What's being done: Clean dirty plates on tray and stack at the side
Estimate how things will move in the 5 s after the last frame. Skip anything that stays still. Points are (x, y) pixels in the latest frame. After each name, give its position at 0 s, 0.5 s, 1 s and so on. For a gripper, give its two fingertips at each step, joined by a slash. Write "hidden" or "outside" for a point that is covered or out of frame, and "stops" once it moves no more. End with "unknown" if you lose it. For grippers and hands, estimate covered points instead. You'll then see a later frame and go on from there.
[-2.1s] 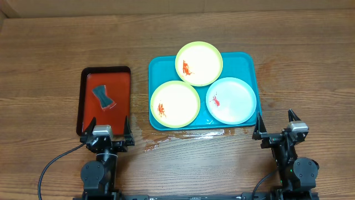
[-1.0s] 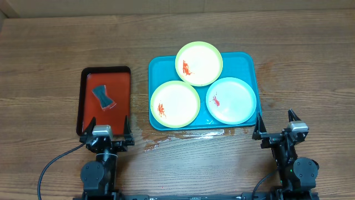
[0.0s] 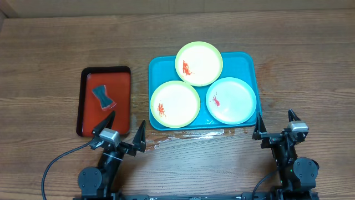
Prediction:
robot's left gripper: (115, 112)/(144, 120) (100, 113)/(130, 115) (97, 119)/(126, 117) (99, 118)/(128, 117) (99, 94)/(127, 90) (86, 96)/(108, 83) (95, 102)/(111, 91) (104, 97)/(104, 97) (94, 83)/(94, 83) (96, 83)/(96, 83) (153, 85)/(153, 85)

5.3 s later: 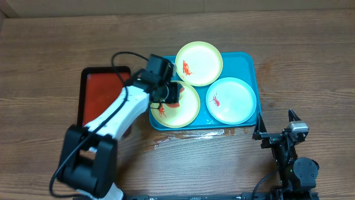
robot's left gripper: (175, 94)/(175, 94) (169, 100)/(180, 100) (132, 73)/(157, 68) (133, 74)/(158, 68) (134, 74)/(158, 68) (134, 74)/(158, 68) (134, 74)/(158, 68) (144, 76)/(168, 72) (145, 80)/(167, 77) (159, 98)/(171, 98) (167, 99)/(178, 99)
robot's right gripper: (259, 113)/(288, 110) (259, 113)/(288, 110) (259, 113)/(288, 111) (272, 122)/(303, 105) (233, 71)/(252, 66) (194, 82)/(213, 82) (197, 90)/(204, 90) (194, 96)/(203, 96) (198, 103)/(205, 104) (200, 103)/(201, 103) (200, 105)/(203, 105)

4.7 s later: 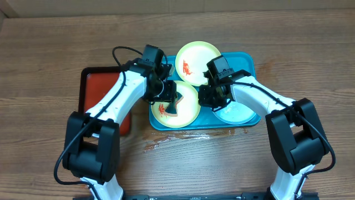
green and pink sponge: (174, 103) (174, 103) (172, 104) (168, 104) (168, 103) (172, 96) (156, 90) (128, 79) (121, 76) (144, 83) (167, 90)
yellow plate: (176, 104) (177, 104) (177, 104) (177, 103) (176, 103) (176, 102) (176, 95) (177, 75) (178, 67) (178, 79) (177, 91)
yellow plate: (199, 63) (200, 63) (200, 63) (200, 62) (200, 62) (201, 62) (201, 61) (202, 61) (203, 59) (205, 58) (206, 57)
robot's left gripper: (166, 97)/(177, 98) (167, 101)/(177, 101) (171, 104)/(178, 104) (175, 104)/(175, 104) (157, 100)/(158, 100) (171, 102)/(171, 102) (156, 84)/(156, 84) (115, 71)/(115, 71) (111, 73)/(111, 72) (150, 74)/(150, 74) (168, 90)/(168, 90)
robot's right gripper: (200, 103)/(202, 103) (200, 106)/(201, 106) (200, 105)/(200, 105) (200, 105)/(200, 105) (200, 105)/(200, 105) (200, 105)/(200, 105) (200, 100)/(200, 100) (202, 67)/(202, 67) (186, 66)/(186, 66) (202, 92)/(202, 92) (201, 97)/(201, 97)

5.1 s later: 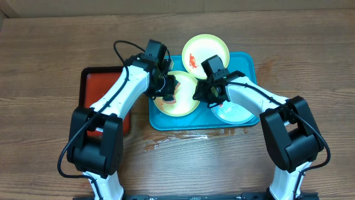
green and pink sponge: (171, 92) (164, 89) (150, 82) (120, 70) (113, 76) stops
yellow plate: (177, 93) (175, 92) (174, 91) (176, 78) (188, 58) (224, 64) (260, 69) (289, 74) stops
robot's left gripper: (169, 92)/(169, 92) (161, 98)/(161, 98) (147, 76)/(147, 76) (110, 74)/(111, 74) (111, 75)/(112, 75) stops
robot's right gripper: (200, 97)/(200, 97) (199, 95)/(199, 95) (198, 97)/(199, 97) (187, 59)/(187, 59) (190, 49)/(190, 49) (208, 49)/(208, 49) (307, 67)/(307, 67) (307, 86)/(312, 89) (293, 31)/(314, 44) (219, 37)/(238, 35) (220, 50)/(233, 49)

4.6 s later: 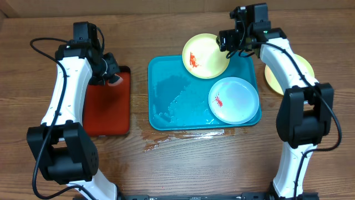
green and pink sponge: (113, 76) (115, 75) (119, 71) (151, 69) (176, 68) (176, 72) (179, 76) (174, 88) (178, 77) (167, 71) (153, 65)
yellow plate: (206, 56) (206, 56) (195, 63) (189, 72) (184, 80) (184, 85) (179, 86) (178, 86) (177, 87) (178, 87) (180, 87)
robot's left gripper: (112, 75)/(112, 74) (113, 74)/(114, 74) (117, 72)/(118, 72) (155, 67)/(156, 67) (173, 68)/(174, 68) (174, 72)/(174, 72) (177, 75)/(177, 75) (168, 87)/(168, 87) (172, 75)/(172, 75) (172, 81)/(172, 81) (153, 83)/(153, 83)
robot's right gripper: (218, 41)/(237, 39) (222, 51)/(231, 49) (215, 59)/(215, 59) (209, 77)/(209, 77) (206, 80)/(206, 80) (202, 84)/(208, 84) (201, 84)/(202, 84) stops

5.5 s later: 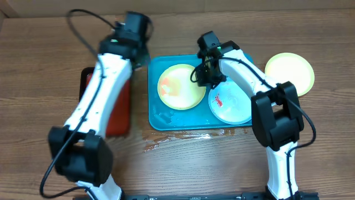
green and pink sponge: (139, 60) (116, 69) (113, 71) stops
yellow plate: (182, 87) (185, 69) (187, 69) (252, 62) (287, 68) (290, 73) stops
light blue plate: (234, 101) (234, 101) (234, 101) (234, 101) (234, 101) (234, 101) (234, 101) (234, 101) (233, 101) (229, 101) (225, 101)
robot's left gripper: (133, 60)/(133, 60) (109, 69)/(109, 69) stops
robot's right gripper: (204, 83)/(205, 83) (194, 52)/(194, 52) (193, 56)/(193, 56) (273, 49)/(273, 49) (316, 77)/(316, 77) (295, 71)/(311, 80) (241, 66)/(259, 61) (236, 83)/(252, 76) (238, 94)/(251, 89) (242, 98)/(253, 97) (236, 93)/(238, 94)

